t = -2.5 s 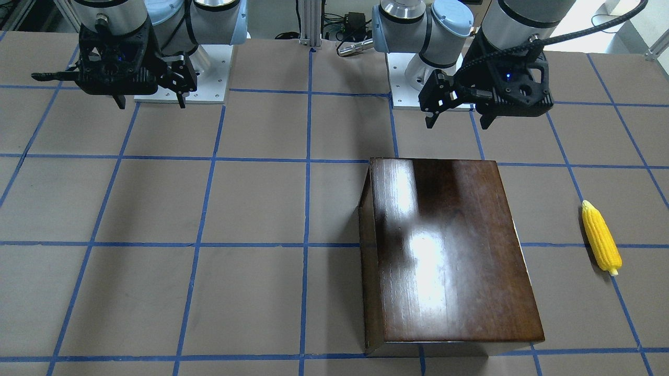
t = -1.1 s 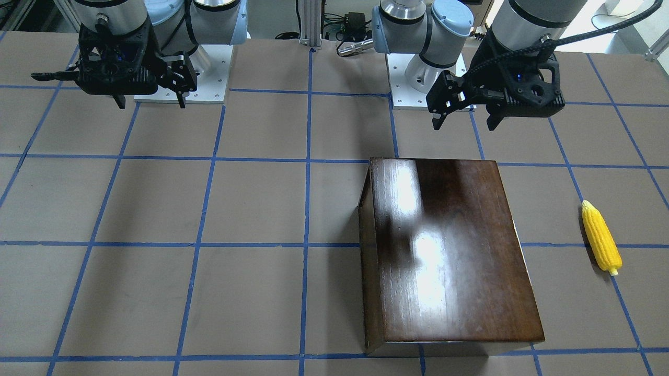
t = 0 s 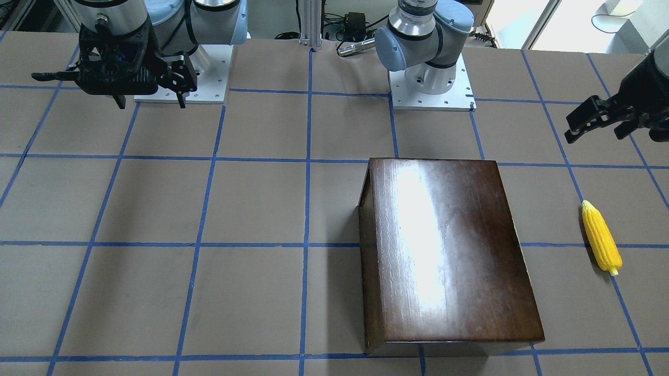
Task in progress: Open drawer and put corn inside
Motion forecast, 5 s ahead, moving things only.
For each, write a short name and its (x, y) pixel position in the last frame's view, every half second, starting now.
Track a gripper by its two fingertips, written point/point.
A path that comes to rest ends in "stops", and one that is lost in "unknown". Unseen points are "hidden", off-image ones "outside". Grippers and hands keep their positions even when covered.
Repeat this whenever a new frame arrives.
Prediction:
light wooden drawer with dark front and handle: hidden hidden hidden hidden hidden hidden hidden hidden hidden (469, 254) (485, 254)
robot's left gripper: (611, 136)/(566, 140) (622, 161)/(579, 164) (613, 201)/(573, 204) (597, 228)/(560, 230) (569, 248)/(538, 244) (551, 256)/(521, 249) (541, 261)/(512, 254) (535, 263)/(507, 257) (535, 264)/(507, 258) (545, 263)/(518, 258) (560, 258)/(535, 255)

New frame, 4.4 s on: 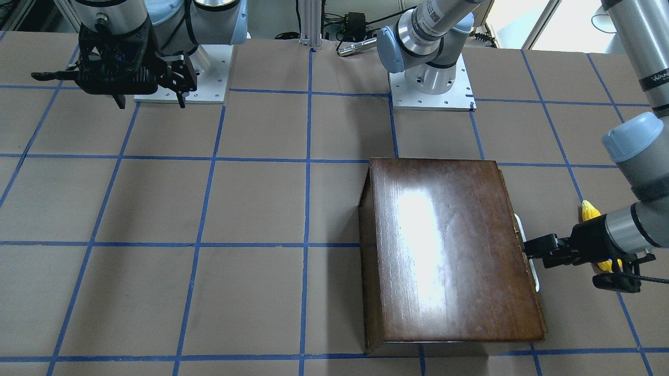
light wooden drawer with dark front and handle: (466, 254) (482, 254) (498, 254) (508, 254) (518, 254) (526, 254) stops
robot's left gripper: (542, 263)/(515, 258) (558, 259)/(533, 256) (573, 255)/(548, 253) (586, 253)/(563, 251) (597, 250)/(574, 247) (602, 247)/(579, 245) (625, 244)/(598, 242) (648, 241)/(615, 241) (632, 244)/(598, 245) (616, 246)/(583, 246) (611, 247)/(579, 246)

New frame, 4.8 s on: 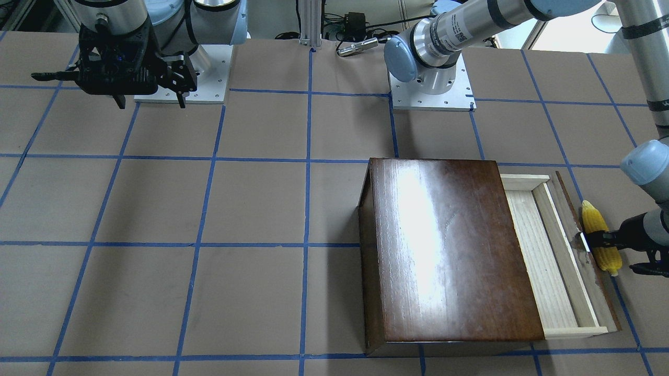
yellow corn cob: (601, 237) (604, 236) (607, 236) (609, 235) (617, 223) (624, 209) (614, 208) (583, 219) (552, 230) (533, 238) (530, 241)
robot's left gripper: (611, 247)/(579, 246) (607, 249)/(582, 248) (596, 250)/(591, 250) (594, 250)/(593, 250) (603, 250)/(601, 250) (618, 234)/(616, 233) (591, 222)/(589, 222) (547, 229)/(545, 229) (553, 231)/(537, 230) (572, 228)/(528, 226) (563, 198)/(516, 196)

